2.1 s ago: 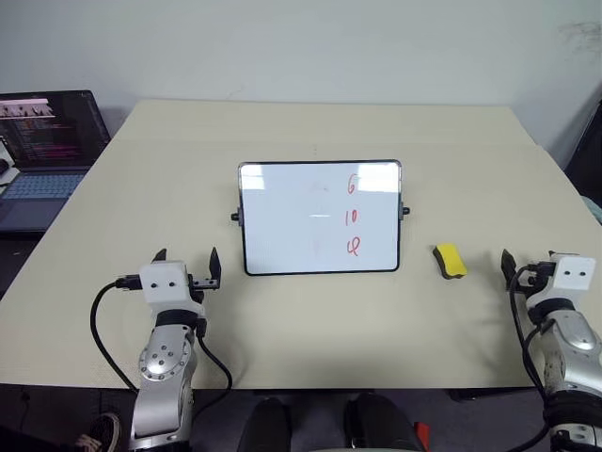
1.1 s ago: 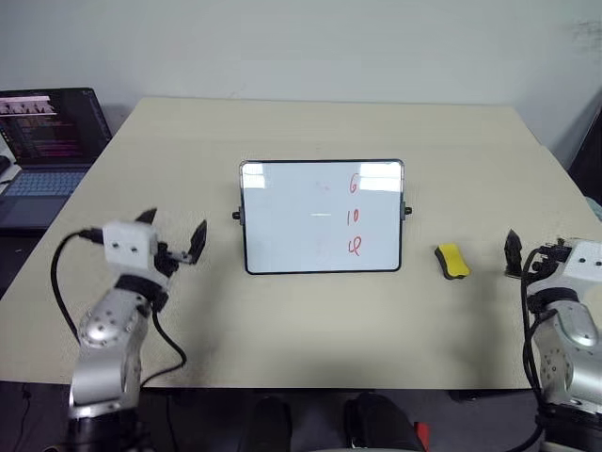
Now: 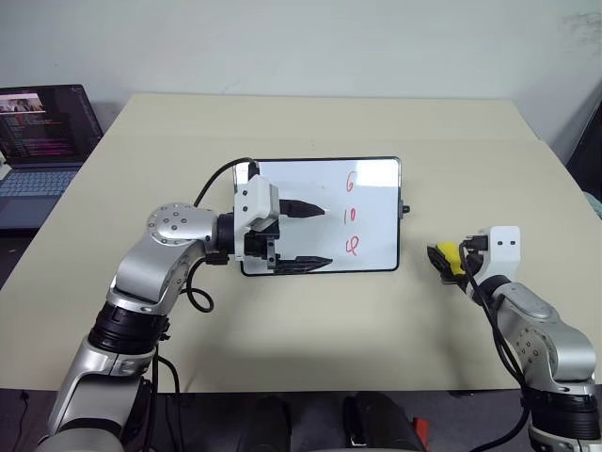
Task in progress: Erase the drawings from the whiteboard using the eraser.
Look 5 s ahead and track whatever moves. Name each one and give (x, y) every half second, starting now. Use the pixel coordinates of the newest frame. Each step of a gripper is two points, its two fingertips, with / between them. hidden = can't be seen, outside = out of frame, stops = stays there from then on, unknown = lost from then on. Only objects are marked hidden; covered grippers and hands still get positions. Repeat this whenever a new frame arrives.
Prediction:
yellow and black eraser: (451, 260) (452, 260) (454, 254) (421, 220) (372, 179) (364, 175) (367, 176) (371, 173) (372, 174) (342, 207) (349, 199)
left gripper: (325, 212)/(333, 261) (331, 215)/(338, 264) (321, 217)/(331, 263) (306, 204)/(326, 242) (296, 186)/(325, 216) (295, 190)/(324, 219) (295, 196)/(324, 226) (296, 202)/(324, 231) (299, 204)/(326, 235) (301, 206)/(327, 237) (302, 210)/(328, 240)
right gripper: (427, 246)/(467, 241) (432, 249)/(463, 245) (437, 244)/(463, 241) (404, 215)/(429, 207) (357, 180)/(380, 165) (351, 177)/(372, 160) (356, 179)/(375, 162) (359, 176)/(379, 159) (360, 178)/(380, 160) (332, 213)/(348, 193) (337, 204)/(355, 184)

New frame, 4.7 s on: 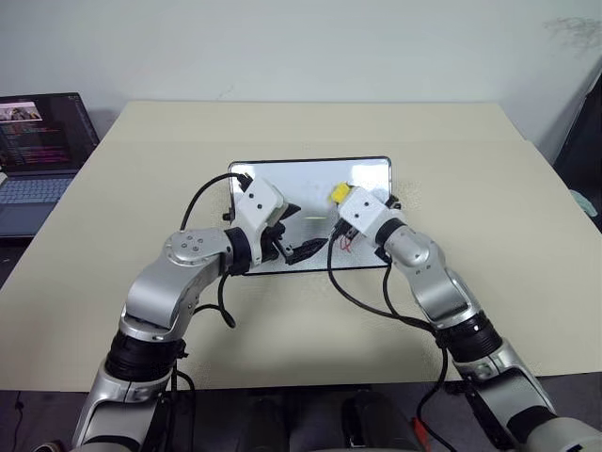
yellow and black eraser: (347, 200) (350, 198) (353, 197) (356, 196) (358, 201) (357, 213) (355, 225) (361, 206) (358, 219) (358, 210) (362, 198)
left gripper: (301, 208)/(328, 239) (302, 211)/(328, 241) (297, 221)/(323, 250) (293, 230)/(318, 260) (289, 238)/(313, 268) (291, 241)/(315, 271) (293, 243)/(316, 273) (293, 244)/(316, 274) stops
right gripper: (336, 205)/(353, 186) (339, 202)/(357, 184) (341, 201)/(359, 183) (343, 200)/(361, 182) (345, 205)/(362, 186) (344, 218)/(358, 199) (343, 232)/(355, 211) (350, 211)/(361, 191) (347, 224)/(354, 204) (346, 215)/(355, 195) (349, 202)/(361, 183)

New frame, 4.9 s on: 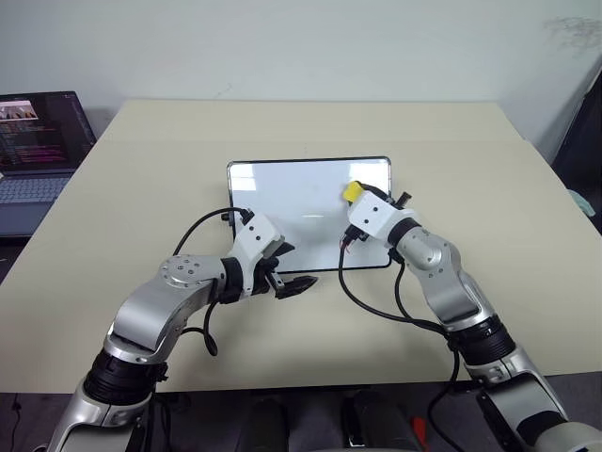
yellow and black eraser: (360, 198) (367, 201) (373, 204) (370, 232) (359, 246) (350, 256) (351, 256) (354, 252) (362, 242) (364, 239) (367, 230)
left gripper: (295, 248)/(318, 278) (294, 246)/(317, 277) (293, 244)/(316, 276) (292, 253)/(312, 287) (292, 260)/(310, 295) (293, 266)/(309, 301) (293, 267)/(309, 303) (293, 270)/(308, 306) (293, 273)/(308, 310) stops
right gripper: (348, 202)/(359, 182) (351, 202)/(369, 186) (355, 202)/(378, 189) (352, 233)/(371, 218) (345, 249)/(358, 232) (339, 263)/(348, 243) (340, 263)/(349, 243) (344, 259)/(354, 239) (352, 248)/(362, 228) (354, 245)/(361, 224) (357, 236)/(363, 214)

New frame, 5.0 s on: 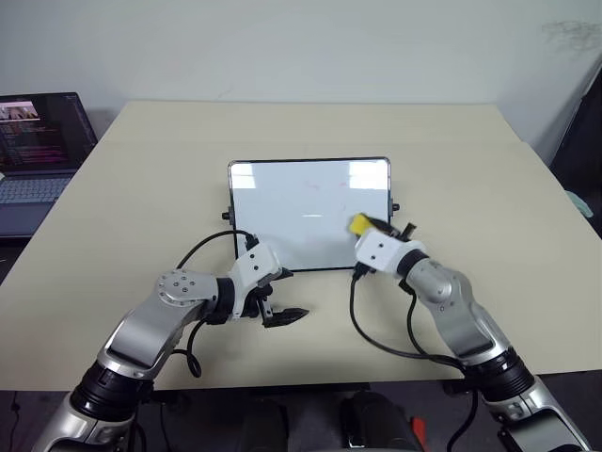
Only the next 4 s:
yellow and black eraser: (367, 230) (362, 221) (357, 212) (364, 220) (395, 229) (432, 244) (461, 256) stops
left gripper: (293, 274)/(309, 311) (294, 273)/(311, 309) (294, 272)/(312, 308) (301, 254)/(319, 290) (328, 232)/(345, 271) (377, 230)/(386, 274) (394, 223)/(403, 268) (293, 211)/(325, 235) (240, 248)/(280, 251)
right gripper: (357, 236)/(363, 214) (351, 227)/(359, 205) (346, 218)/(354, 196) (352, 225)/(364, 206) (382, 229)/(401, 215) (417, 238)/(440, 229) (443, 240)/(473, 235) (441, 233)/(483, 225) (460, 282)/(500, 280)

